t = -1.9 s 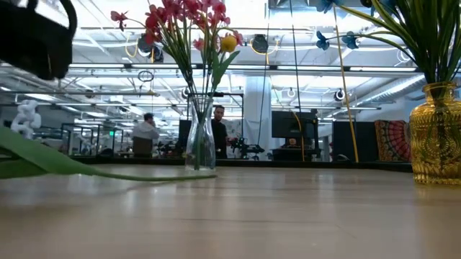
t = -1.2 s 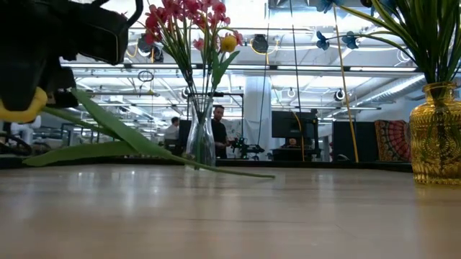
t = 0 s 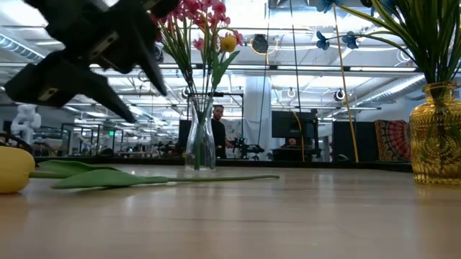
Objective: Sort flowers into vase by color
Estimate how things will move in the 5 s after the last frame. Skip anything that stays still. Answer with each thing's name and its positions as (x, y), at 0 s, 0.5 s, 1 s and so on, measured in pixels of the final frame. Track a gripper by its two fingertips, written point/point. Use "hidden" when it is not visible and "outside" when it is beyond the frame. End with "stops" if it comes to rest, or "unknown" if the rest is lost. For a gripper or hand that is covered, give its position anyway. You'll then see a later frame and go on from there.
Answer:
yellow tulip with long green stem: (115, 176) (115, 176) (125, 176) (134, 176) (142, 175) stops
robot's left gripper: (133, 119)/(163, 93) outside/(36, 81) outside/(17, 115) outside/(0, 172) (23, 129)/(57, 130) (58, 134)/(88, 133) (106, 136)/(130, 135) (148, 133)/(173, 125) (166, 127)/(191, 116) (213, 107)/(231, 92) (250, 133)/(266, 120)
robot's right gripper: outside outside outside outside outside outside (367, 5)/(367, 5) outside (379, 44)/(379, 44) (385, 38)/(385, 38) (385, 39)/(385, 39)

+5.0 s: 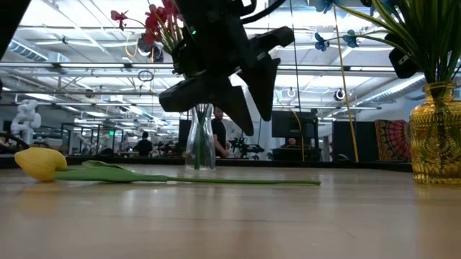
yellow tulip with long green stem: (144, 175) (144, 175) (144, 175) (144, 175) (144, 175) (144, 175) (144, 175) (160, 175) (186, 176) (191, 177) (184, 180)
clear glass vase: (201, 134) (201, 134) (201, 134) (201, 134) (201, 134) (201, 134) (201, 134) (201, 134) (201, 134) (201, 134) (226, 136)
robot's left gripper: (250, 133)/(266, 120) (259, 136)/(275, 123) (251, 139)/(267, 126) (268, 138)/(280, 126) (211, 161)/(228, 156) (172, 160)/(191, 162) (177, 185)/(193, 183) (194, 187)/(201, 185) (194, 185)/(194, 185) (183, 186)/(184, 186) (193, 187)/(193, 187)

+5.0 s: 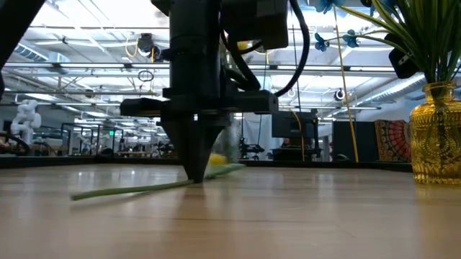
yellow tulip with long green stem: (184, 180) (171, 181) (184, 155) (209, 100) (243, 59) (267, 33) (269, 30) (271, 40) (274, 50) (277, 58) (284, 61)
clear glass vase: (226, 136) (266, 140) stops
robot's left gripper: (193, 187)/(193, 187) (163, 190)/(164, 190) (191, 175)/(191, 175) (209, 98)/(210, 98) (226, 47)/(226, 47) (280, 12)/(280, 12) (269, 15)/(269, 15) (280, 27)/(280, 27) (278, 32)/(278, 32) (280, 51)/(280, 51) (275, 66)/(278, 65)

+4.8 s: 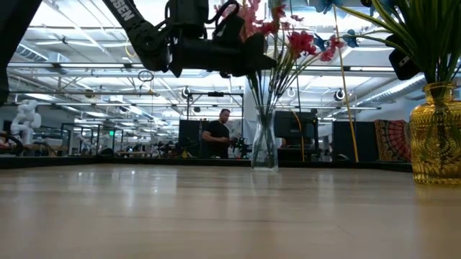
yellow tulip with long green stem: (275, 61) (297, 62) (310, 63) (310, 64) (310, 64) (310, 64) (310, 64) (311, 65) (311, 68) stops
robot's left gripper: (275, 61)/(277, 60) (274, 67)/(279, 65) (275, 63)/(280, 61) (282, 50)/(288, 47) (294, 51)/(299, 50) (308, 4)/(314, 3) (334, 1)/(340, 1) (337, 26)/(343, 27) outside outside (228, 18)/(235, 13)

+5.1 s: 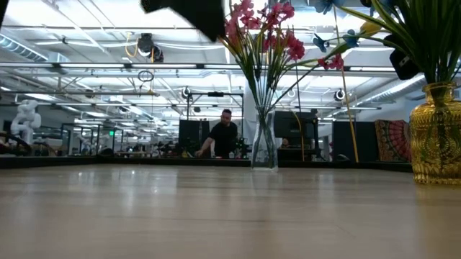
yellow tulip with long green stem: (311, 70) (311, 70) (309, 67) (307, 63) (297, 57) (296, 52) (294, 49) (293, 49) (292, 48) (292, 48) (288, 45)
robot's left gripper: (218, 38)/(226, 34) (181, 99)/(186, 99) (181, 117)/(185, 114) (176, 97)/(178, 91) (175, 98)/(177, 93) stops
robot's right gripper: (383, 42)/(383, 42) (370, 45)/(370, 45) (381, 61)/(381, 61) (362, 33)/(362, 33) (323, 32)/(323, 32) (318, 31)/(318, 31) (317, 30)/(318, 33) (314, 19)/(314, 27) (316, 8)/(312, 20) outside/(308, 9) outside

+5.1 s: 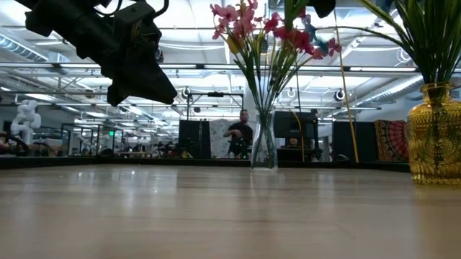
yellow tulip with long green stem: (287, 45) (290, 45) (291, 47) (299, 49) (304, 50) stops
robot's left gripper: (173, 101)/(176, 95) (173, 101)/(176, 95) (173, 101)/(176, 95) (174, 101)/(176, 95) (182, 76)/(184, 69) (175, 35)/(174, 31) (152, 51)/(151, 50) (136, 61)/(136, 61) (123, 47)/(123, 47) stops
robot's right gripper: outside/(292, 1) outside (292, 1)/(292, 1) (345, 1)/(345, 1) (388, 8)/(388, 8) (400, 22)/(400, 22) (409, 41)/(409, 41) (402, 39)/(402, 39) (407, 47)/(407, 47) (363, 81)/(363, 81) (349, 104)/(349, 104)

